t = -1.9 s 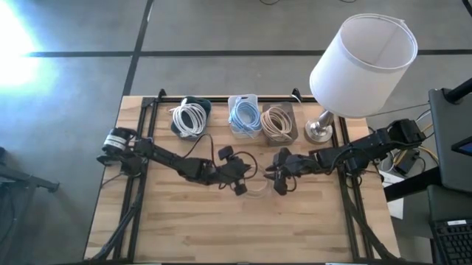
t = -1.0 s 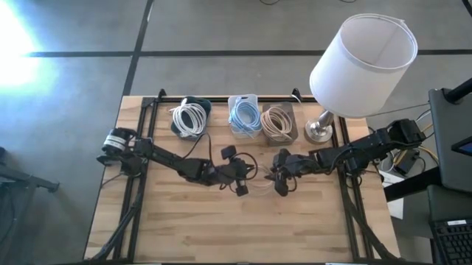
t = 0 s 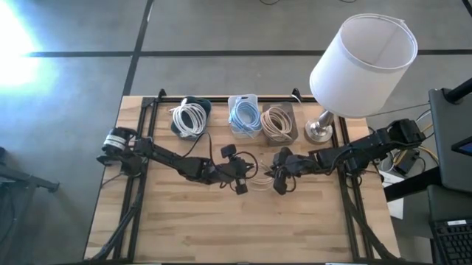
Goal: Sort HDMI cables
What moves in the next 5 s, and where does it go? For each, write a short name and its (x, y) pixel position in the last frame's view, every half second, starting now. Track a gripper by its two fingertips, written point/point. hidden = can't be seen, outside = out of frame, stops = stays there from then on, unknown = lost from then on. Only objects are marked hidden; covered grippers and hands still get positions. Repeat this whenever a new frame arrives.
coiled beige cable: (260, 177) (262, 172) (268, 155) (277, 132) (280, 122) stops
robot's left gripper: (253, 165)/(253, 166) (252, 163)/(253, 168) (251, 162)/(253, 168) (250, 162)/(252, 169) (250, 162)/(252, 169) (250, 162)/(252, 169) (250, 162)/(252, 169) (246, 162)/(247, 168) (211, 139)/(214, 144) (195, 144)/(197, 148) (183, 140)/(184, 144)
robot's right gripper: (265, 173)/(265, 171) (265, 173)/(265, 170) (274, 157)/(275, 154) (291, 126)/(293, 124) (291, 119)/(293, 118) (283, 122)/(285, 120) (271, 126)/(275, 121) (278, 131)/(283, 124) (293, 150)/(296, 143) (300, 175)/(297, 168) (307, 170)/(305, 163)

